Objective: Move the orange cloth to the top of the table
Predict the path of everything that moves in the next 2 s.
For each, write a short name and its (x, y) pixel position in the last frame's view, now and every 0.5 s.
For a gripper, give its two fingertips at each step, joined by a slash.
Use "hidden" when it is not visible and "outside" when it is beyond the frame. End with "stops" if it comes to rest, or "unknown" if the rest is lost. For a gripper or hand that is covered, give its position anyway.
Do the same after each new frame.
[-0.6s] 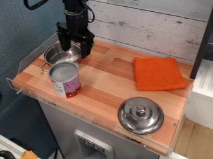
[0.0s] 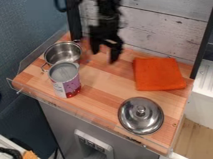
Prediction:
orange cloth: (158, 74) (158, 74) (157, 75) (140, 71) (122, 67)
black robot gripper: (95, 54)/(112, 63) (127, 56)/(143, 68) (148, 70)/(163, 83) (131, 67)/(145, 79) (114, 63)/(127, 75)

